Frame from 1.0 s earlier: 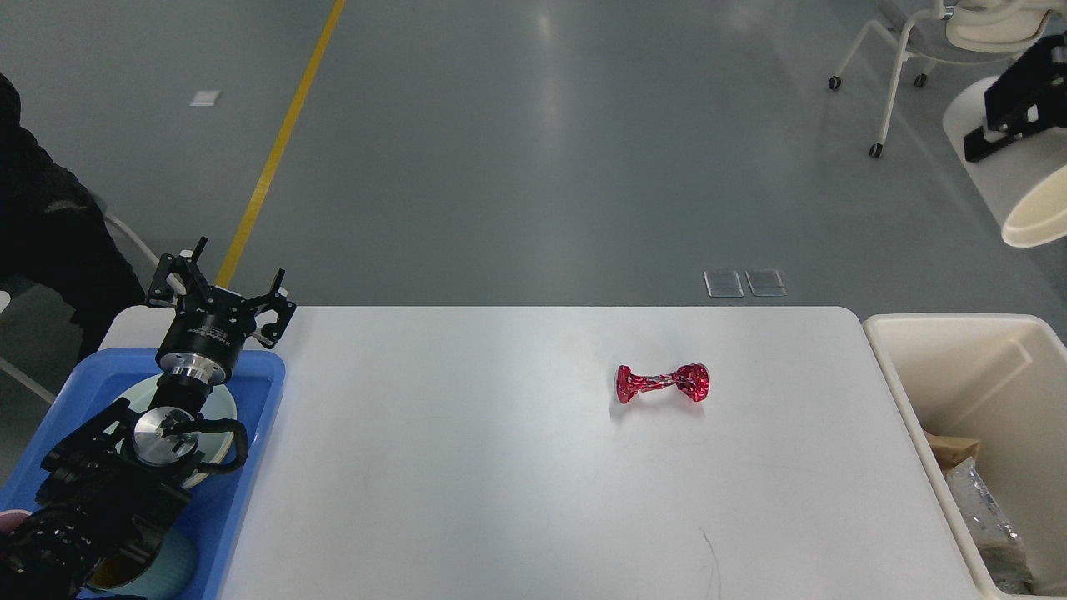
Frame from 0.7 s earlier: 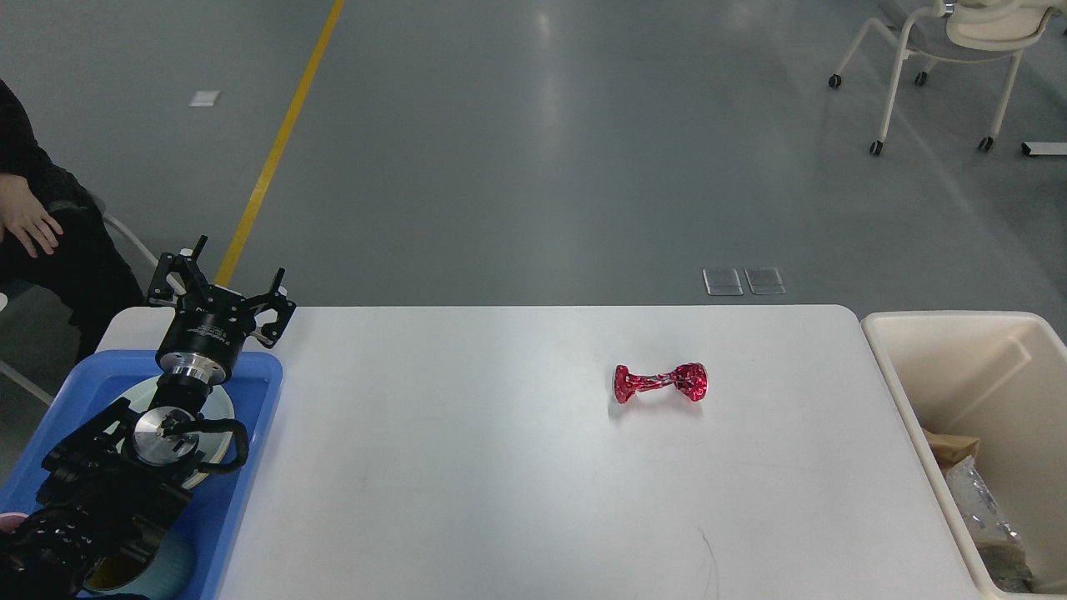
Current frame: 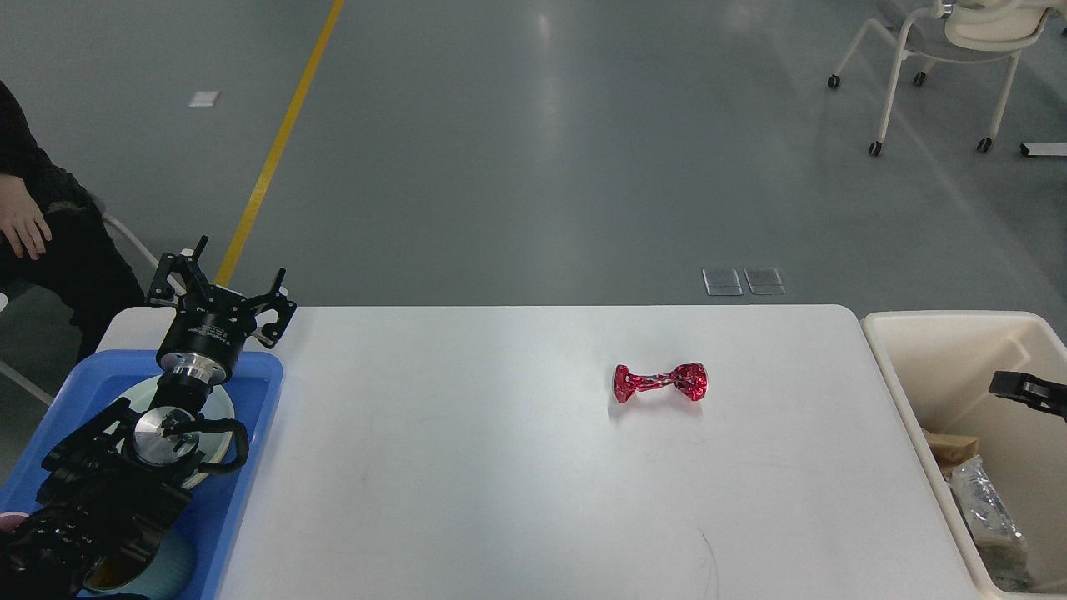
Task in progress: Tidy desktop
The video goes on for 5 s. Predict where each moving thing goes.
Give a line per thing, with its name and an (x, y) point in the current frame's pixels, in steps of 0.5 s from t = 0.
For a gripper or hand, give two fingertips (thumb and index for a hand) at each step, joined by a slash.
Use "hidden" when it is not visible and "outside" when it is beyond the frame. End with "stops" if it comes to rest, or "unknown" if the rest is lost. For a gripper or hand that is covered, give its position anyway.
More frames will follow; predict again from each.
crushed red can: (662, 382) (662, 382) (662, 382) (662, 382) (662, 382) (662, 382) (663, 384) (664, 388) (712, 347) (879, 206) hidden
human hand: (50, 237)/(43, 255) (51, 237)/(45, 256) (51, 237)/(45, 256) (51, 235)/(45, 254) (49, 236)/(44, 255) (50, 235)/(45, 253) (50, 235)/(45, 253) (49, 235)/(44, 254) (23, 232)/(21, 254) outside outside
robot's right gripper: (1010, 403)/outside (960, 241)/(1051, 252) (775, 204)/(870, 197) (700, 334)/(764, 345) (662, 346)/(698, 397) (664, 360)/(682, 418) (674, 376)/(680, 404) (670, 379)/(673, 392) (678, 367)/(678, 367) (879, 177)/(879, 177) outside

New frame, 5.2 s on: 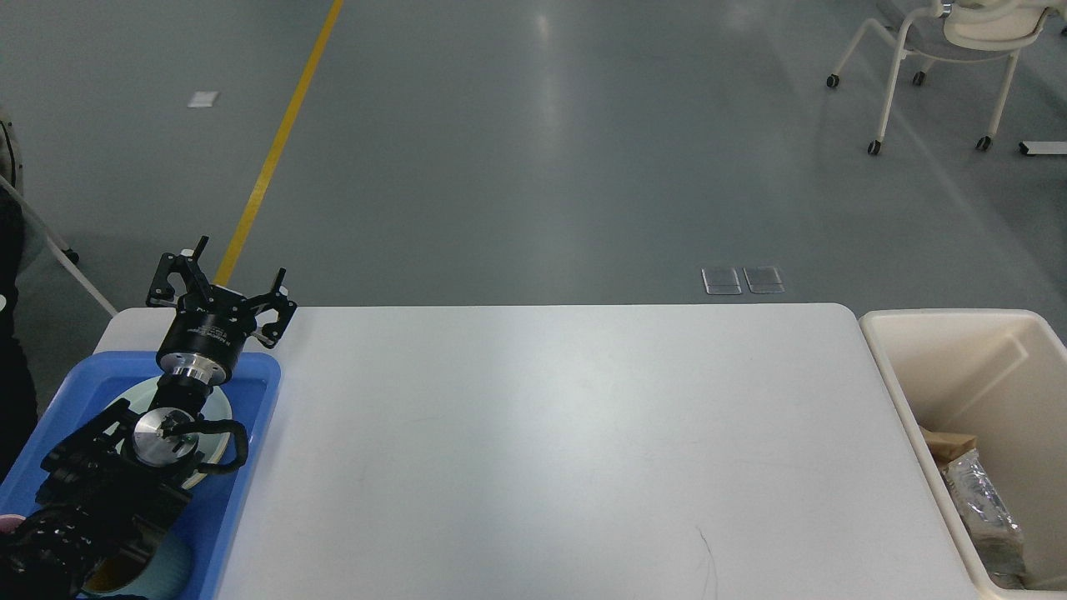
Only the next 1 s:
robot's right gripper: outside (1013, 434)/outside (1000, 421)/outside

